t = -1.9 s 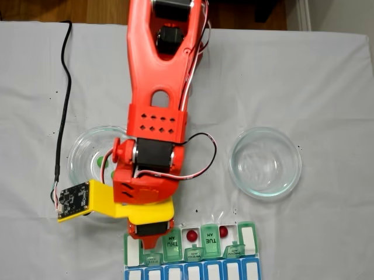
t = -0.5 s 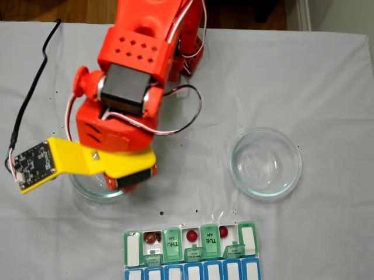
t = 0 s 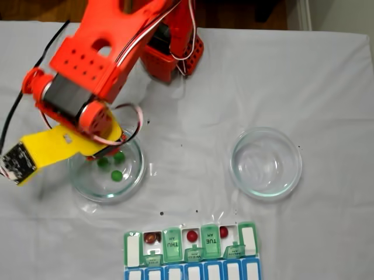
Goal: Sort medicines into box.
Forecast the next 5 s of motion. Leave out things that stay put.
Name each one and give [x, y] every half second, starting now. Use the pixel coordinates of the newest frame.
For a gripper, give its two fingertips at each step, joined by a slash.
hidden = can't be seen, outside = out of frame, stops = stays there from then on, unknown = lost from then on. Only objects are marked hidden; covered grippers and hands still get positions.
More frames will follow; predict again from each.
gripper: [108, 138]/[113, 147] [109, 145]/[121, 160] [110, 152]/[123, 167] [113, 150]/[129, 165] [112, 147]/[129, 161] [107, 149]/[125, 162] [112, 149]/[127, 161] [110, 153]/[125, 164] [109, 154]/[116, 160] [110, 152]/[115, 156] [115, 179]/[119, 185]

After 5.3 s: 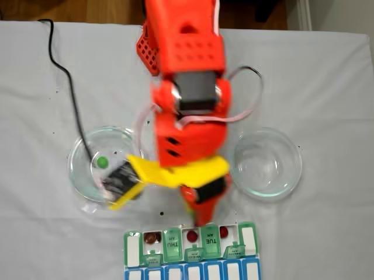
green round pill: [191, 209] [213, 222] [228, 231] hidden hidden [230, 240] stops
gripper: [187, 216]/[191, 221] [220, 219]/[224, 224] [226, 227]/[230, 232] [227, 231]/[231, 236] [228, 235]/[238, 248] [226, 228]/[234, 238] [181, 186]/[181, 186] [113, 158]/[113, 158] [107, 162]/[109, 164] [104, 171]/[118, 179] [110, 170]/[125, 181]

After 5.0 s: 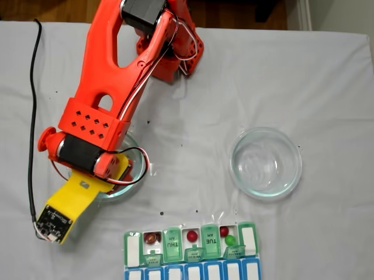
gripper: [109, 171]/[125, 181] [111, 171]/[126, 181] [112, 172]/[125, 182] [112, 176]/[122, 184] [112, 176]/[121, 183] [112, 176]/[117, 180] [110, 177]/[115, 182] [163, 223]/[167, 230] [184, 227]/[187, 234] [189, 235]/[192, 242] [191, 232]/[202, 251]

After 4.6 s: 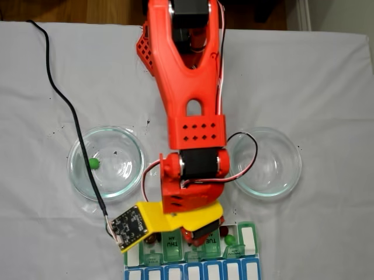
gripper: [191, 233]/[195, 241] [191, 229]/[200, 246] [161, 200]/[161, 200] [94, 158]/[97, 160] [94, 161]/[109, 170] [97, 170]/[113, 179] [93, 165]/[109, 173] [94, 163]/[110, 170] [89, 164]/[107, 170] [88, 164]/[107, 170] [88, 165]/[101, 170]

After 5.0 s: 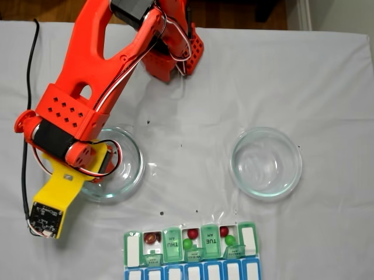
gripper: [88, 165]/[101, 170] [84, 170]/[98, 173] [83, 171]/[99, 173] [82, 173]/[97, 174] [82, 174]/[96, 174] [88, 175]/[102, 175] [89, 178]/[102, 177] [91, 176]/[94, 176] [109, 157]/[131, 162] [116, 146]/[132, 152] [122, 142]/[131, 147]

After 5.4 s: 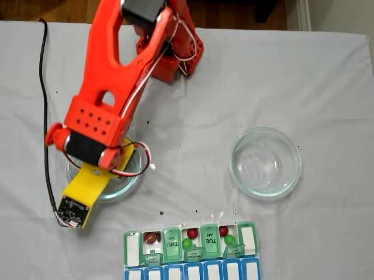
green round pill: hidden hidden [150, 239] hidden hidden hidden hidden [155, 249] stops
gripper: [121, 147]/[127, 150] [109, 191]/[114, 197] [149, 234]/[151, 240] [151, 237]/[153, 243] [145, 227]/[148, 234] [143, 242]/[145, 249] [145, 245]/[148, 251] [150, 237]/[161, 259] [167, 233]/[167, 234] [226, 255]/[226, 255] [239, 261]/[239, 261]

